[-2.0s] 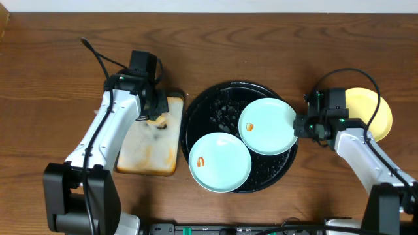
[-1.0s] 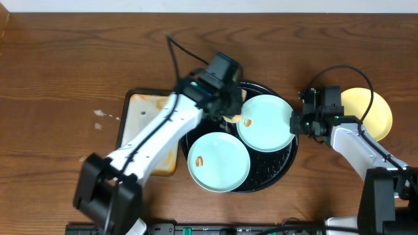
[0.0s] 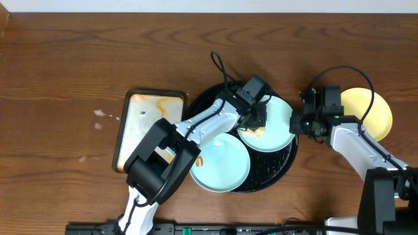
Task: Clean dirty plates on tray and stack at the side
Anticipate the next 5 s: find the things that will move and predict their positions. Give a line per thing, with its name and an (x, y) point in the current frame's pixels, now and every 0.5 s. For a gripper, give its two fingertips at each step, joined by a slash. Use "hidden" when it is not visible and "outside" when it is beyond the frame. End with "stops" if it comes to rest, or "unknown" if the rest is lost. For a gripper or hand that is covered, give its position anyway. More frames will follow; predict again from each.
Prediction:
yellow and green sponge: (255, 127) (252, 121) (250, 115) (214, 101) (170, 107) (144, 116) (146, 123) (146, 127) stops
robot's left gripper: (259, 118)/(260, 118) (251, 118)/(253, 118) (238, 111)/(240, 112) (211, 93)/(213, 93) (144, 82)/(146, 82) (144, 111)/(146, 111) (144, 121)/(146, 121) stops
robot's right gripper: (295, 121)/(295, 121) (295, 122)/(295, 122) (292, 124)/(292, 124) (294, 126)/(294, 126) (300, 115)/(300, 115) (299, 112)/(306, 112) (295, 124)/(299, 124) (302, 115)/(302, 115) (294, 121)/(300, 121) (292, 127)/(296, 127) (286, 122)/(293, 122)

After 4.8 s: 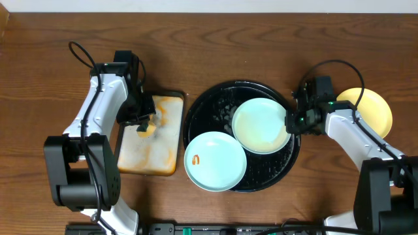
light green plate: (262, 126) (261, 125) (259, 123) (277, 107) (268, 104) (274, 100) stops
robot's right gripper: (288, 125)/(291, 125) (286, 118)/(292, 118) (287, 117)/(287, 117) (306, 99)/(306, 99) (290, 97)/(290, 97) (292, 93)/(292, 93) stops

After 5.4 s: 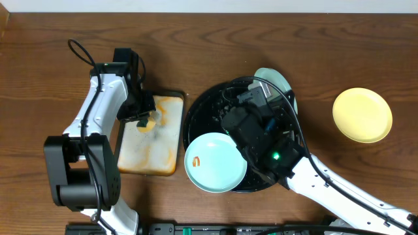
light green plate: (274, 99) (275, 99) (273, 100) (296, 101) (338, 105) (367, 110) (361, 114) stops
light green plate: (216, 163) (216, 163) (216, 163) (216, 163) (216, 163) (216, 163) (216, 163) (216, 163) (224, 153) (233, 144) (240, 136)
robot's right gripper: (291, 92)/(291, 92) (292, 93)/(292, 93) (290, 93)/(290, 93) (319, 94)/(319, 94) (382, 115)/(382, 115) (395, 125)/(397, 127) (353, 96)/(363, 105) (249, 145)/(264, 141) (241, 169)/(250, 168) (260, 148)/(260, 148) (270, 133)/(270, 133)

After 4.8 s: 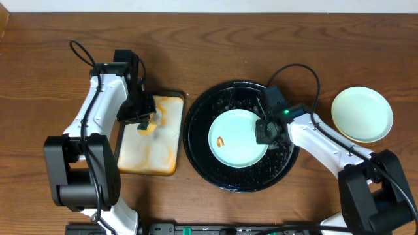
yellow and green sponge: (147, 125) (152, 131) (154, 128) (154, 138) (157, 131) (157, 131) (155, 132) (157, 133) (157, 129) (158, 124) (162, 119)
rectangular tray of soapy water: (150, 133) (150, 133) (149, 125) (150, 133) (151, 134) (150, 138) (149, 144) (150, 137) (151, 128) (152, 122) (152, 123)
robot's left gripper: (145, 120)/(146, 119) (150, 121)/(152, 121) (152, 124)/(153, 123) (154, 133)/(155, 132) (156, 127)/(157, 127) (156, 132)/(157, 132) (154, 127)/(155, 127) (156, 135)/(157, 135) (157, 116)/(159, 116) (155, 122)/(157, 122) (153, 114)/(155, 113)

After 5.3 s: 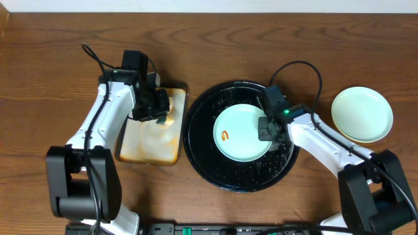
light green plate: (243, 133) (243, 133) (243, 133) (243, 133) (243, 133) (243, 134) (243, 134) (243, 134) (243, 134) (244, 133) (249, 126)
yellow and green sponge: (165, 116) (213, 122) (234, 134) (237, 139) (227, 141) (216, 136) (193, 120) (150, 119) (147, 136) stops
robot's left gripper: (165, 113)/(166, 112) (213, 113)/(214, 113) (240, 130)/(241, 130) (239, 133)/(240, 133) (225, 135)/(226, 135) (216, 129)/(217, 130) (190, 110)/(192, 110) (148, 114)/(150, 114) (142, 125)/(162, 121) stops
robot's right gripper: (272, 131)/(272, 131) (272, 131)/(272, 131) (272, 131)/(272, 131) (273, 131)/(273, 131) (273, 131)/(273, 131) (273, 132)/(273, 132) (273, 133)/(273, 133) (270, 134)/(273, 133) (269, 124)/(273, 124) (268, 129)/(269, 129) (281, 113)/(281, 113)

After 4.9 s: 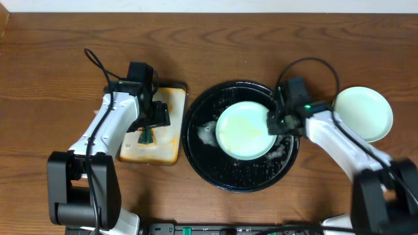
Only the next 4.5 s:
light green plate: (246, 131) (261, 109) (263, 102) stops
robot's right gripper: (276, 123)/(276, 123) (289, 97)/(289, 97) (283, 90)/(283, 90) (274, 95)/(274, 95) stops

